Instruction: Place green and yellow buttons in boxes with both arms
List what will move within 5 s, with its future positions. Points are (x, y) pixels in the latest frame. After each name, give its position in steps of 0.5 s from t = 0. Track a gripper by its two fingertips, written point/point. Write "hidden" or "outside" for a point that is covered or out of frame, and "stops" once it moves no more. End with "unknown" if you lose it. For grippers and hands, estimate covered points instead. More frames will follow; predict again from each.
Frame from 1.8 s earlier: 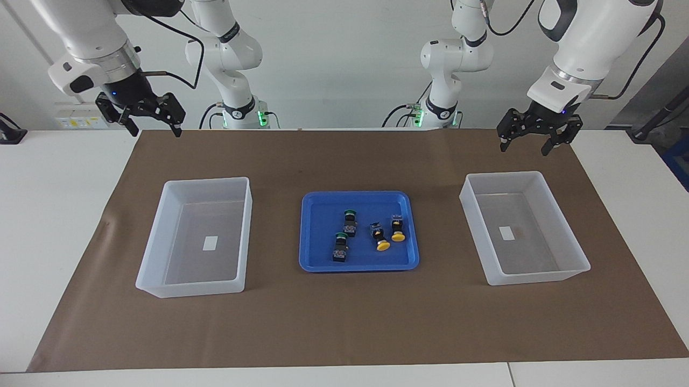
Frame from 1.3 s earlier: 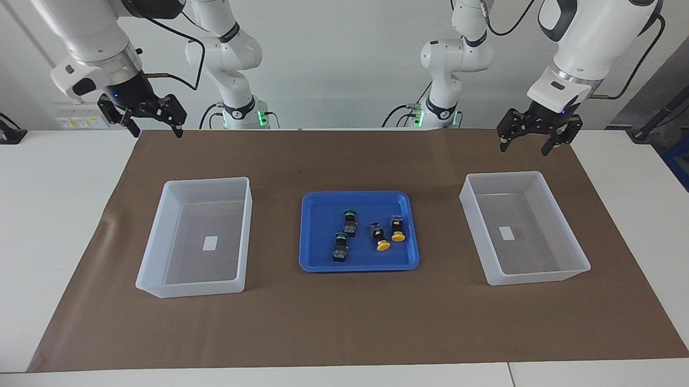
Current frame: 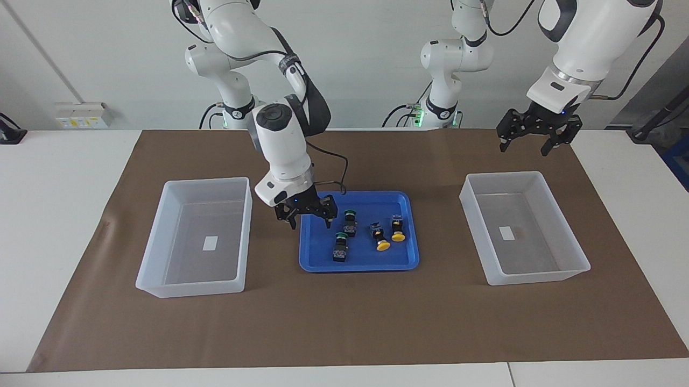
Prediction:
green button: (340, 247) (340, 247) (340, 247) (333, 246) (313, 237) (252, 234) (213, 237) (203, 246) stops
yellow button: (397, 228) (397, 228) (397, 228) (397, 228) (397, 228) (397, 228) (397, 228) (395, 228) (406, 229) (439, 235) (495, 241)
robot's left gripper: (506, 149)/(544, 152) (503, 149)/(542, 153) (497, 160)/(535, 164) (453, 185)/(489, 190) (413, 209)/(445, 214) (386, 211)/(416, 215) (380, 220)/(402, 224) (386, 223)/(400, 225) (404, 224)/(415, 225) (462, 233)/(473, 233) (519, 235)/(530, 235)
robot's right gripper: (294, 227)/(326, 226) (324, 245)/(354, 243) (324, 253)/(354, 249) (327, 253)/(342, 251) (275, 231)/(291, 231) (204, 240)/(221, 237) (195, 250)/(211, 245) (185, 251)/(211, 244) (184, 239)/(220, 231) (263, 225)/(297, 221) (316, 222)/(348, 219)

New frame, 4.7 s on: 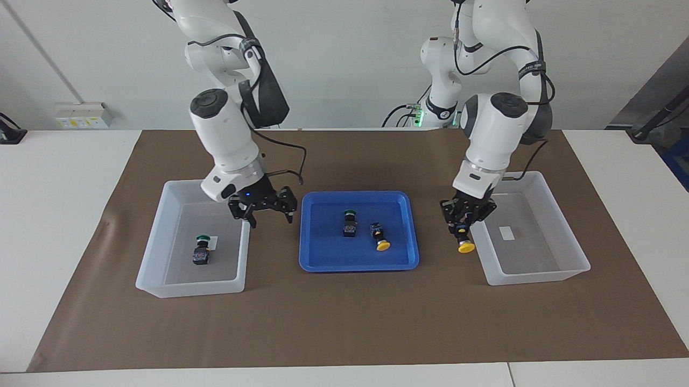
green button: (350, 223) (350, 223) (350, 223) (348, 224) (330, 226) (257, 227) (214, 229) (214, 229) (222, 233) stops
yellow button: (464, 240) (526, 243) (515, 257) (510, 260) stops
yellow button: (380, 236) (380, 236) (380, 236) (380, 236) (380, 236) (380, 236) (380, 236) (380, 236) (377, 240) (447, 243) (532, 247)
robot's left gripper: (500, 236)/(512, 235) (515, 237)/(525, 237) (508, 251)/(518, 251) (501, 253)/(525, 254) (507, 237)/(540, 240) (434, 229)/(467, 232) (365, 233)/(394, 235) (365, 234)/(387, 235) (370, 235)/(380, 235) (449, 237)/(459, 236) (520, 240)/(531, 239)
robot's right gripper: (295, 222)/(328, 218) (329, 220)/(359, 217) (335, 226)/(363, 222) (340, 230)/(353, 228) (304, 229)/(319, 229) (215, 232)/(233, 231) (203, 231)/(218, 227) (213, 233)/(227, 228) (193, 232)/(227, 223) (175, 212)/(213, 210) (162, 183)/(200, 186)

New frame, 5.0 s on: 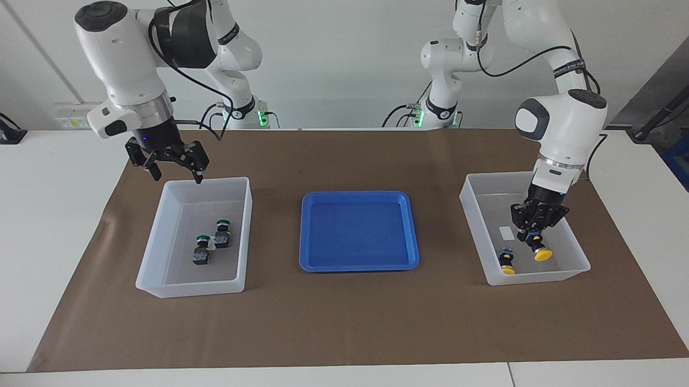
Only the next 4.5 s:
yellow button: (539, 247) (544, 249) (536, 254) (527, 261) stops
robot's left gripper: (523, 240)/(534, 239) (536, 241)/(548, 241) (524, 252)/(535, 254) (518, 254)/(547, 258) (523, 240)/(557, 245) (496, 206)/(530, 211) (500, 172)/(536, 177) (518, 157)/(557, 161) stops
robot's right gripper: (161, 180)/(199, 183) (139, 143)/(179, 148) (128, 131)/(169, 136) stops

